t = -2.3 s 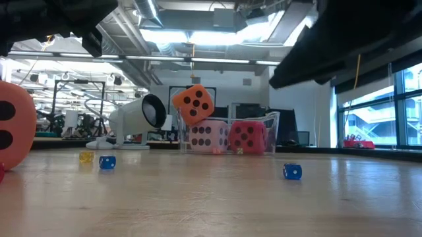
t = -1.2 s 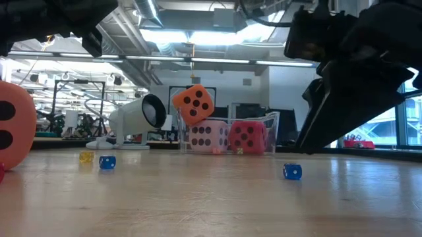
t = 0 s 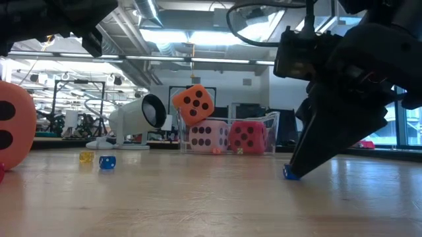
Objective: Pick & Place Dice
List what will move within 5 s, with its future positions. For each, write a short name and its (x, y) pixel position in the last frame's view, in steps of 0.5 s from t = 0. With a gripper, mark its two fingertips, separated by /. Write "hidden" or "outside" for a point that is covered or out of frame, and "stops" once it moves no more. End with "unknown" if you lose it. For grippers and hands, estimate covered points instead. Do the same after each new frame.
small blue die: (292, 172) (276, 159) (243, 115) hidden hidden hidden hidden hidden (228, 150) stops
robot's right gripper: (293, 174)/(290, 173) (283, 167)/(283, 167) (241, 119)/(244, 120) (233, 73)/(236, 74) (231, 95)/(234, 94) (232, 110)/(235, 110) (230, 116)/(236, 116) (226, 113)/(233, 114) (210, 96)/(216, 97) (200, 78)/(206, 82) (174, 52)/(178, 57)

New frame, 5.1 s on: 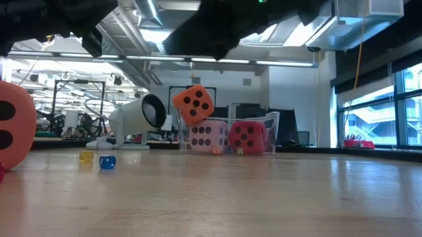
robot's right gripper: (163, 46)/(166, 52) (103, 58)/(107, 65) (119, 94)/(119, 103) (117, 135)/(120, 142) (100, 151)/(105, 157) (100, 163)/(107, 168) (102, 171)/(107, 172) (100, 164)/(104, 165) (106, 111)/(109, 113) (173, 72)/(176, 72) (224, 72)/(226, 71)

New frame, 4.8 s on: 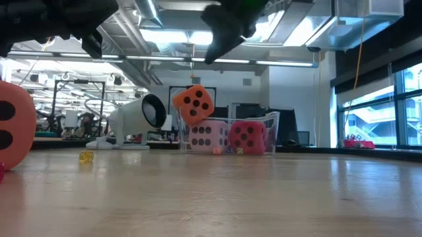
robot's right gripper: (207, 63)/(210, 62) (235, 89)/(237, 87) (243, 105)/(245, 103) (237, 118)/(239, 115) (236, 119)/(239, 114) (225, 101)/(230, 96) (205, 72)/(212, 69) (186, 55)/(191, 55) (175, 28)/(175, 32) (152, 16)/(147, 25) (80, 6)/(76, 24)

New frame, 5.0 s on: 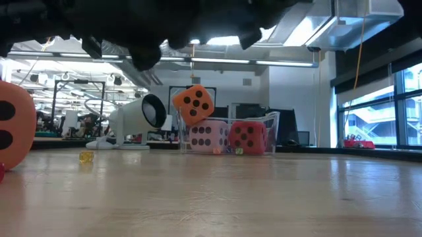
robot's right gripper: (80, 6)/(76, 24) (45, 86)/(51, 99) (34, 119)/(45, 125) outside/(21, 95) outside outside outside outside outside outside outside

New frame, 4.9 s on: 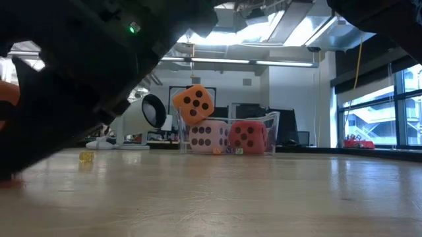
small red die: (3, 174) hidden hidden hidden hidden hidden hidden hidden hidden (235, 102) (235, 103)
robot's right gripper: outside (81, 84)/(85, 82) (176, 70)/(178, 66) (200, 33)/(202, 31) (225, 52)/(226, 50) (233, 95)/(234, 92) (229, 103)/(232, 99) (225, 104)/(228, 100) (229, 105)/(233, 102) (230, 102)/(237, 104) (231, 101)/(239, 108)

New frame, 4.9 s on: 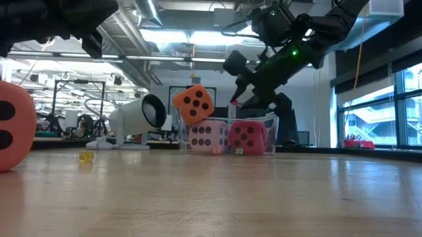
robot's right gripper: (231, 102)/(238, 108) (232, 102)/(239, 109) (232, 103)/(240, 110) (233, 103)/(239, 110) (231, 103)/(238, 111) (232, 103)/(238, 110) (233, 104)/(239, 110) (230, 101)/(241, 113) (234, 105)/(237, 108) (229, 102)/(241, 112) (234, 105)/(247, 111)

